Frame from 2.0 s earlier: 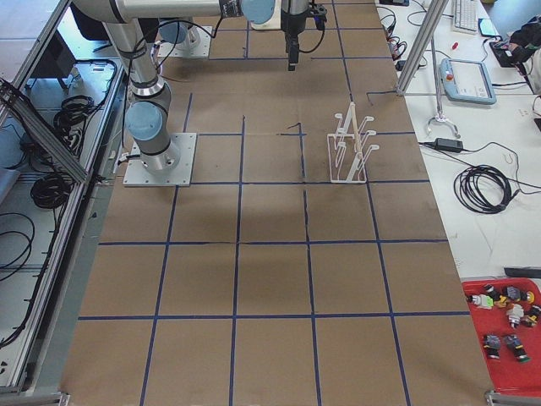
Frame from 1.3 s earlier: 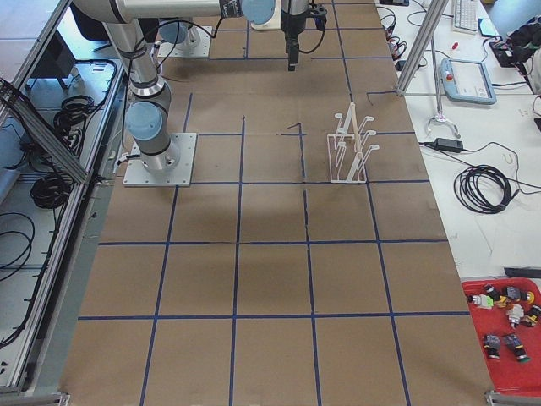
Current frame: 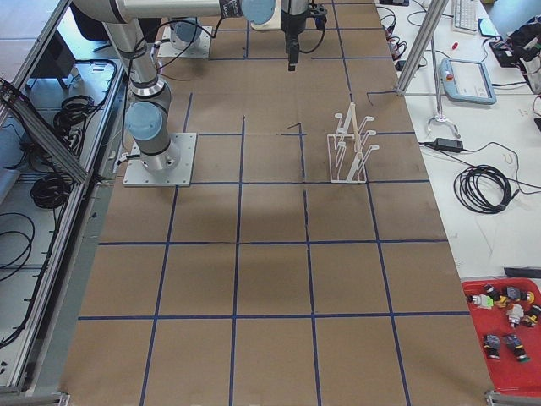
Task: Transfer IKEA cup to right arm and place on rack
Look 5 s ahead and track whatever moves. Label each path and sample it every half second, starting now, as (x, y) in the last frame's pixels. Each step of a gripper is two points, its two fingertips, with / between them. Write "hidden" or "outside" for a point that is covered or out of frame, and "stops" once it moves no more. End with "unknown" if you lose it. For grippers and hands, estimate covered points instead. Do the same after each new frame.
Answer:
robot's left gripper: outside outside (289, 2)/(290, 10) (288, 12)/(289, 20) (287, 13)/(288, 22) (287, 16)/(287, 20) (287, 15)/(287, 16) outside outside outside outside
robot's right gripper: (289, 54)/(291, 70) (289, 54)/(291, 70) (289, 54)/(291, 71) (289, 54)/(292, 71) (289, 54)/(291, 71) (289, 55)/(291, 71) (289, 54)/(292, 71) (296, 51)/(298, 69) (316, 37)/(312, 58) (324, 23)/(316, 48) (320, 20)/(310, 45)

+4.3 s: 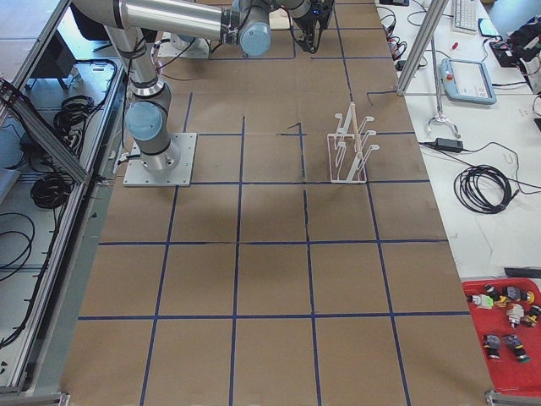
robot's left gripper: outside outside outside outside (311, 13)/(311, 13) (307, 20)/(306, 20) stops
robot's right gripper: (323, 25)/(315, 49) (322, 21)/(313, 47) (319, 18)/(308, 40) (321, 21)/(310, 43) (322, 26)/(310, 46) (322, 24)/(309, 45) (322, 21)/(308, 39) (324, 19)/(310, 36) (325, 18)/(311, 36) stops

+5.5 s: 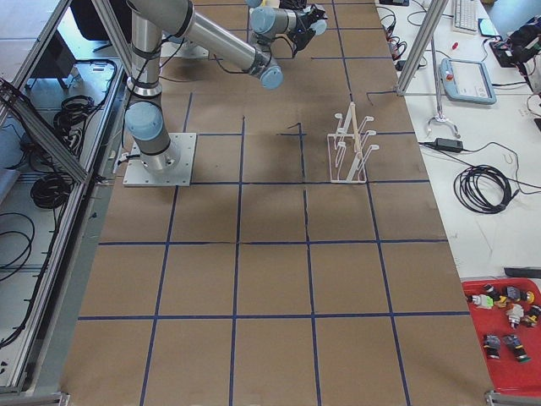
light blue cup: (317, 24) (317, 24) (318, 25) (319, 27) (331, 36) (346, 46) (362, 57) (370, 77) (378, 98) (375, 106) (372, 112)
robot's left gripper: (306, 20)/(305, 20) (308, 18)/(304, 19) (314, 13)/(297, 17) (320, 2)/(305, 7) outside/(317, 2) outside/(325, 3) outside/(320, 3) outside outside outside outside
robot's right gripper: (326, 19)/(316, 32) (326, 19)/(316, 32) (326, 19)/(316, 32) (327, 20)/(317, 33) (339, 28)/(330, 43) (353, 36)/(350, 54) (368, 50)/(370, 67) (381, 73)/(384, 89) (385, 93)/(389, 107) (384, 100)/(387, 114) (379, 106)/(382, 120)

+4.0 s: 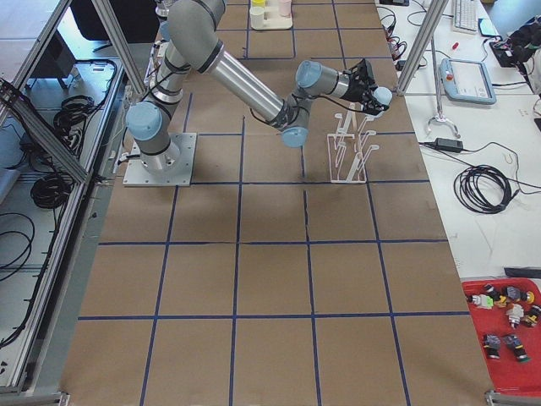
light blue cup: (379, 100) (375, 106) (371, 113) (368, 121) (366, 127) stops
robot's left gripper: outside outside outside outside outside/(259, 1) (258, 2)/(257, 12) (258, 12)/(258, 22) (259, 14)/(258, 23) (258, 19)/(258, 22) (261, 15)/(261, 15) outside
robot's right gripper: (385, 94)/(389, 108) (383, 100)/(386, 114) (379, 106)/(381, 120) (376, 102)/(379, 122) (377, 96)/(381, 116) (379, 73)/(384, 92) (370, 41)/(375, 61) (353, 25)/(350, 53) (335, 9)/(328, 36) (331, 14)/(323, 38) (332, 16)/(322, 40)

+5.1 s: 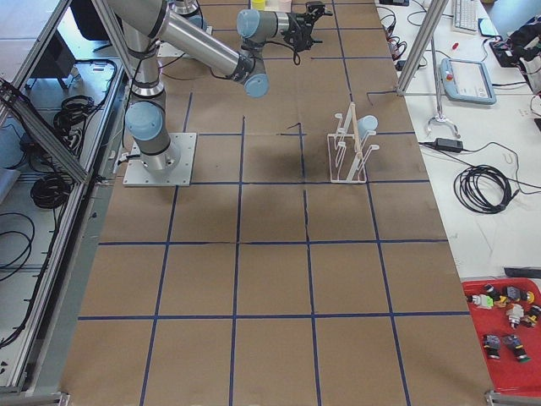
cream white cup: hidden hidden hidden hidden hidden (332, 5) (324, 9) (316, 13) (310, 16) stops
robot's left gripper: outside outside outside outside outside (323, 3)/(322, 3) (308, 11)/(308, 12) (303, 16)/(303, 16) stops
robot's right gripper: (332, 16)/(323, 40) (333, 17)/(324, 41) (334, 18)/(324, 42) (334, 18)/(324, 42) (333, 19)/(324, 43) (332, 19)/(323, 43) (329, 22)/(319, 45) (326, 26)/(314, 46) (324, 20)/(311, 39) (320, 17)/(307, 35) (317, 19)/(304, 36)

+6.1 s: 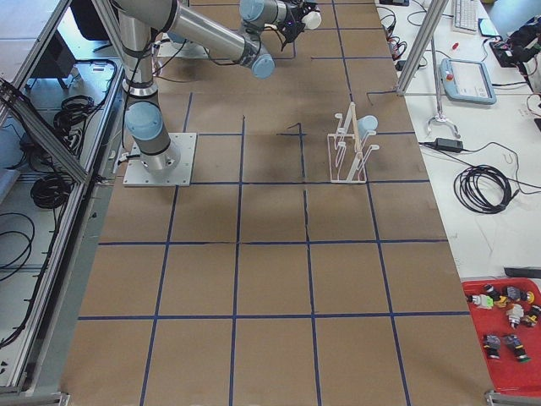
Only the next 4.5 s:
cream white cup: (310, 17) (311, 17) (311, 17) (312, 17) (311, 16) (312, 16) (316, 18) (320, 20) (340, 44) (360, 69)
robot's left gripper: (302, 15)/(302, 15) (302, 15)/(302, 15) (302, 15)/(302, 15) (302, 14)/(302, 15) (305, 13)/(300, 14) (309, 11)/(293, 13) (311, 9)/(293, 11) outside/(302, 1) outside outside
robot's right gripper: (318, 13)/(304, 30) (321, 11)/(307, 28) (321, 11)/(307, 27) (320, 13)/(309, 26) (320, 12)/(309, 25) (319, 12)/(309, 24) (319, 12)/(309, 24) (329, 15)/(319, 29) (351, 32)/(344, 49) (366, 57)/(365, 76)

